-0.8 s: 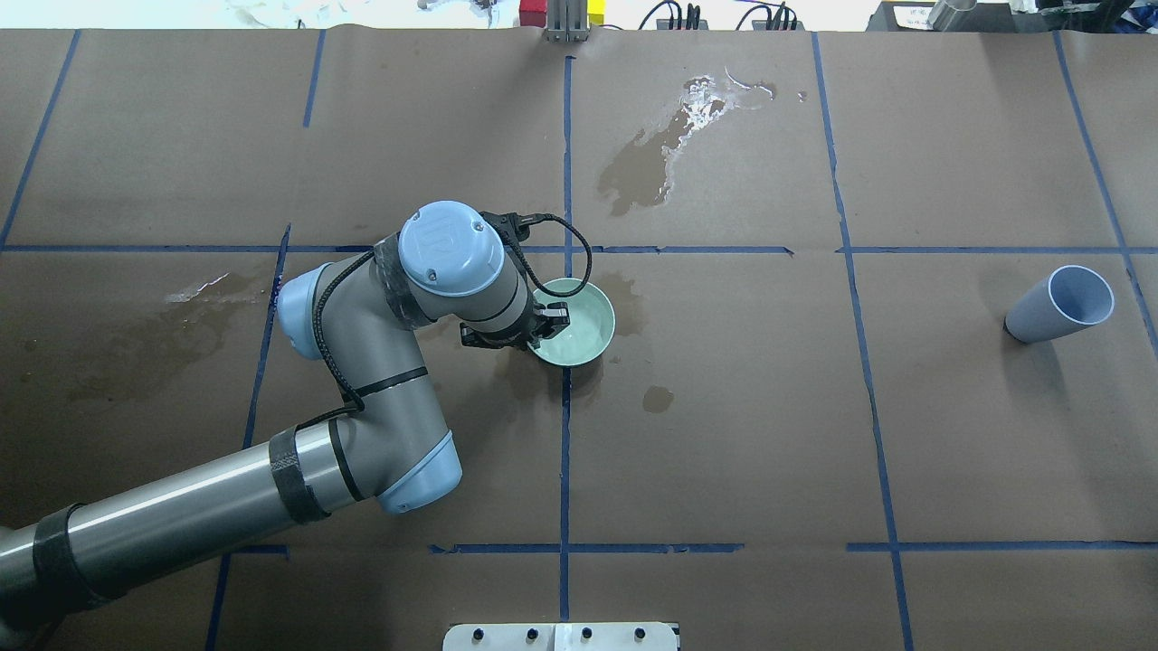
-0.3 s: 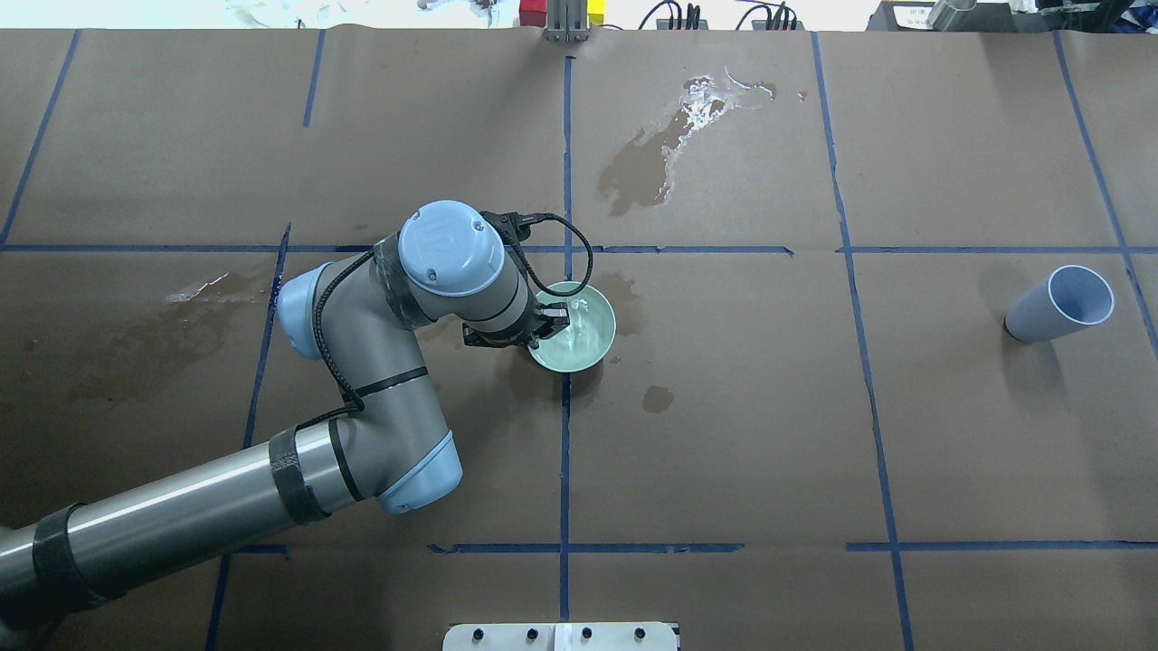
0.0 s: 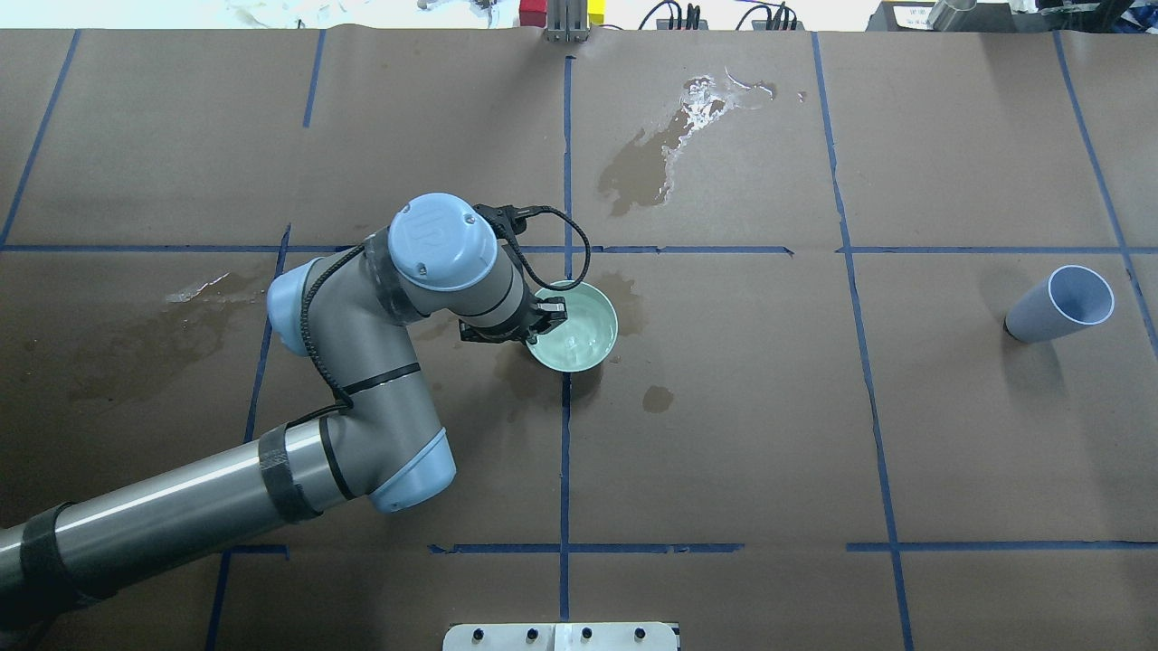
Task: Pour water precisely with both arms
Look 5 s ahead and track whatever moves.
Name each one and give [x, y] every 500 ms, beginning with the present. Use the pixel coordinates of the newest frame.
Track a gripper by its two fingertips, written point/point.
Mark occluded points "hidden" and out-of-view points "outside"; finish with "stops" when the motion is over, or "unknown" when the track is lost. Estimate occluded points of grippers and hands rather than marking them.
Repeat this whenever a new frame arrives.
pale green bowl: [572, 325] [517, 324] [452, 317] [377, 308] [303, 309] [231, 313] [159, 318] [136, 326] [116, 334] [101, 340] [101, 340]
robot's left gripper: [526, 339]/[528, 339] [475, 336]/[477, 335] [410, 323]/[411, 323] [343, 313]/[345, 313] [263, 307]/[265, 307] [192, 308]/[193, 308] [129, 316]/[131, 316] [77, 323]/[79, 323] [67, 330]/[69, 330] [53, 333]/[71, 338] [6, 301]/[55, 310]

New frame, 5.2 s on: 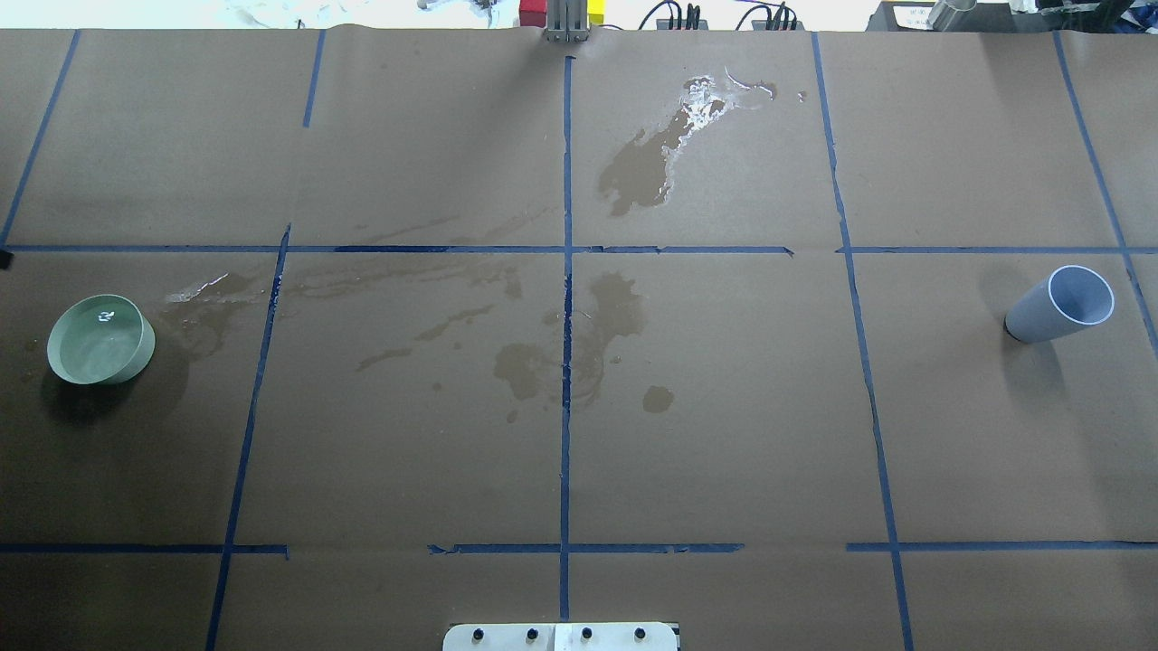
robot's left gripper: outside/[9, 266] outside outside outside outside outside outside outside outside outside outside

